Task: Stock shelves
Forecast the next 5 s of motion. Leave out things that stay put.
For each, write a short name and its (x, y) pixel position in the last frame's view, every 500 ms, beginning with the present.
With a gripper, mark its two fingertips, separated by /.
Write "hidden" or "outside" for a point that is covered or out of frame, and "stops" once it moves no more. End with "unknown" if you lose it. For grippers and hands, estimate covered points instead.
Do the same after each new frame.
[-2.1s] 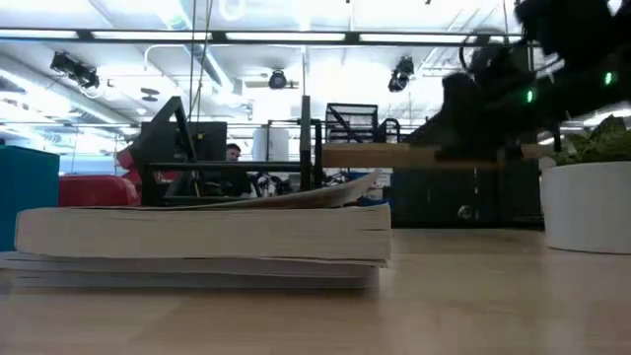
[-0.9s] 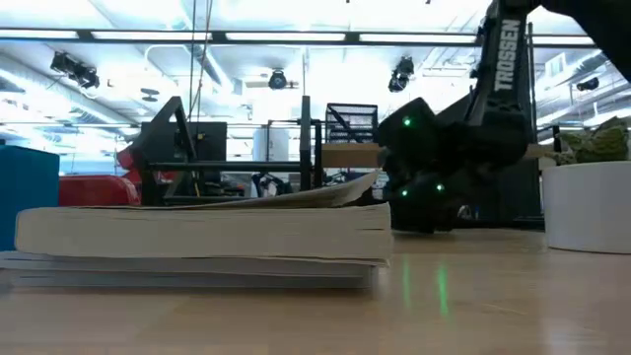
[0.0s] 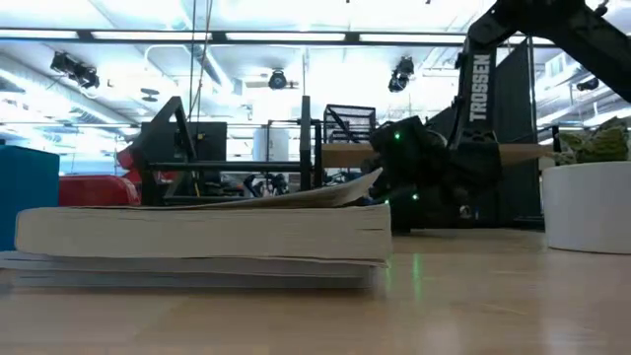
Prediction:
right gripper: (347, 223)/(369, 229) (345, 222)/(365, 228) (346, 219)/(363, 226) (347, 216)/(362, 224) (345, 216)/(357, 223) (338, 204)/(350, 210) (333, 201)/(344, 206) (326, 202)/(337, 207) (331, 211)/(341, 216) (348, 214)/(360, 218) (381, 194)/(393, 197)

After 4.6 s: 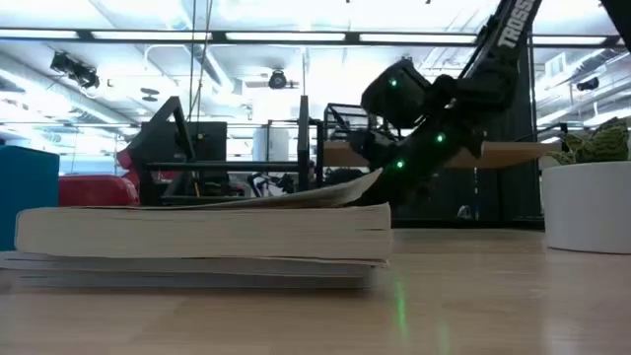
wooden shelf with black legs: (440, 162) (440, 160) (441, 159) (442, 158) (475, 132) stops
black mesh desk organizer: (361, 125) (361, 123) (361, 121) (362, 119) (402, 91) (402, 97) (401, 94) (400, 94) (400, 94) (400, 94) (415, 91)
left gripper: outside outside outside outside outside outside (286, 10)/(314, 8) (290, 56)/(305, 56) (312, 63)/(317, 62) (334, 50)/(338, 49) (328, 89)/(332, 88)
right gripper: (352, 214)/(364, 218) (388, 189)/(400, 192) (425, 163)/(437, 166) (461, 138)/(473, 140) (503, 67)/(518, 74) (412, 95)/(418, 95) (385, 105)/(397, 108) (404, 68)/(412, 69) (420, 54)/(425, 55) (426, 62)/(431, 65) (432, 55)/(437, 58)

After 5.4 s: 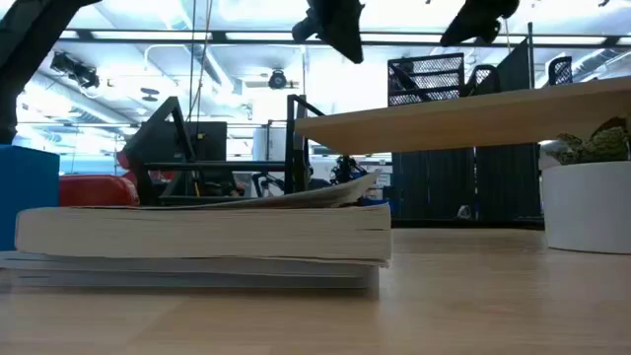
black mesh desk organizer: (475, 82) (478, 82) (480, 82) (483, 82) (490, 81) (488, 81) (496, 80) (496, 79) (497, 79) (493, 78) (488, 76)
left gripper: (356, 63)/(361, 62) (367, 78)/(372, 76) (378, 92)/(383, 90) (388, 102)/(393, 100) (393, 92)/(398, 90) (392, 78)/(397, 76) (402, 100)/(408, 97) (418, 98)/(425, 96) (435, 96)/(441, 95) (434, 88)/(441, 86) (430, 78)/(437, 76)
right gripper: (440, 43)/(445, 46) (425, 56)/(431, 59) (410, 68)/(417, 72) (398, 78)/(406, 82) (399, 79)/(407, 83) (399, 80)/(407, 83) (406, 78)/(415, 80) (410, 75)/(419, 77) (413, 72)/(423, 74) (418, 69)/(428, 72) (422, 67)/(433, 69)

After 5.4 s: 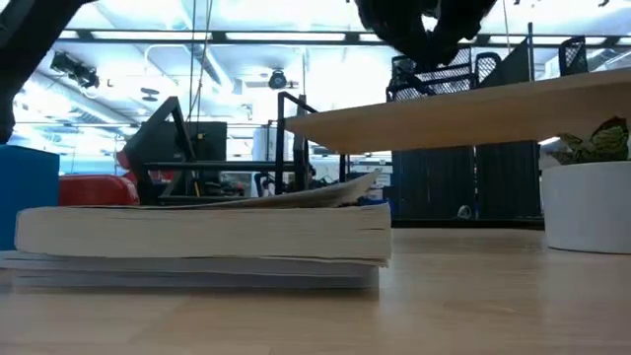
black mesh desk organizer: (484, 75) (481, 75) (496, 72) (466, 68) (457, 53) (471, 52) (494, 62) (489, 74) stops
left gripper: (426, 70)/(434, 67) (424, 105)/(434, 102) (409, 109)/(422, 105) (387, 101)/(400, 97) (377, 85)/(393, 81) (394, 82)/(407, 80) (417, 78)/(425, 77) (394, 32)/(399, 30) (346, 67)/(351, 66) (313, 53)/(325, 55) (337, 101)/(352, 99)
right gripper: (426, 65)/(438, 67) (415, 67)/(424, 70) (431, 33)/(463, 35) (427, 31)/(459, 34) outside outside outside (451, 7)/(456, 9) (481, 42)/(485, 44) (507, 29)/(512, 33) (504, 39)/(509, 43)

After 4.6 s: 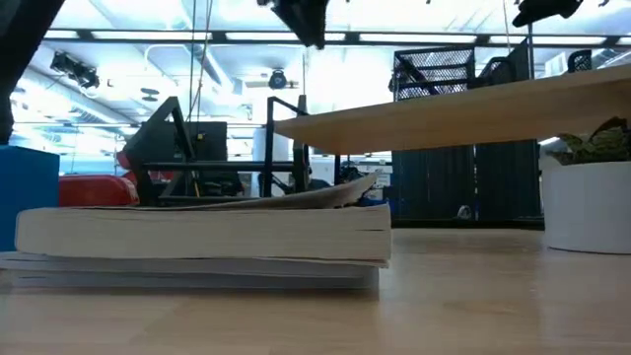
stack of books: (197, 242) (197, 242) (197, 242) (197, 242) (197, 242) (197, 242) (197, 242) (197, 242) (197, 242) (203, 247) (229, 266)
wooden shelf with black legs: (464, 125) (464, 125) (464, 125) (464, 125) (464, 125) (464, 125) (464, 125) (464, 125) (463, 124) (463, 119) (481, 115)
black mesh desk organizer: (488, 76) (488, 76) (488, 76) (488, 76) (488, 76) (488, 76) (488, 76) (488, 76) (488, 75) (494, 67) (519, 57)
black metal rack: (217, 166) (217, 166) (217, 166) (212, 166) (200, 166) (191, 166) (184, 166) (178, 166) stops
left gripper: (308, 46)/(321, 49) (344, 115)/(359, 112) (347, 133)/(362, 130) (344, 132)/(354, 129) (316, 145)/(322, 143) (300, 148)/(304, 148) (303, 138)/(308, 137) (306, 127)/(311, 126) (304, 116)/(309, 116) (300, 129)/(306, 129) (335, 121)/(341, 121)
right gripper: (512, 24)/(517, 28) (503, 43)/(508, 47) (496, 41)/(500, 47) (490, 32)/(493, 44) (488, 29)/(491, 42) (491, 24)/(499, 40) (502, 19)/(523, 37) (514, 13)/(547, 35) (546, 34)/(582, 45) (577, 63)/(601, 65) outside

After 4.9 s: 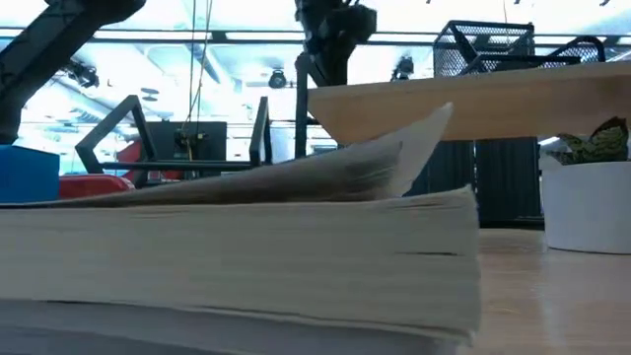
stack of books: (229, 266) (229, 266) (229, 266) (229, 266) (229, 266) (229, 266) (240, 257) (267, 234) (295, 211) (306, 202) (308, 194)
wooden shelf with black legs: (481, 115) (481, 115) (481, 115) (481, 115) (481, 115) (481, 115) (486, 114) (497, 111) (508, 108) (513, 106) hidden
black mesh desk organizer: (519, 57) (519, 57) (519, 57) (519, 57) (519, 57) (519, 57) (522, 56) (529, 51) (537, 47) (540, 45) (514, 43)
left gripper: (330, 118)/(336, 118) (353, 133)/(359, 132) (343, 176)/(349, 175) (355, 182)/(361, 181) (347, 194)/(353, 193) (338, 205)/(346, 204) (333, 212)/(341, 211) outside outside outside outside
right gripper: outside (592, 41)/(621, 45) (566, 37)/(603, 48) (563, 37)/(601, 48) (559, 36)/(598, 47) (555, 34)/(595, 46) (553, 33)/(592, 45) (552, 33)/(587, 42) (551, 33)/(582, 40) (548, 31)/(577, 38) (545, 30)/(575, 36)

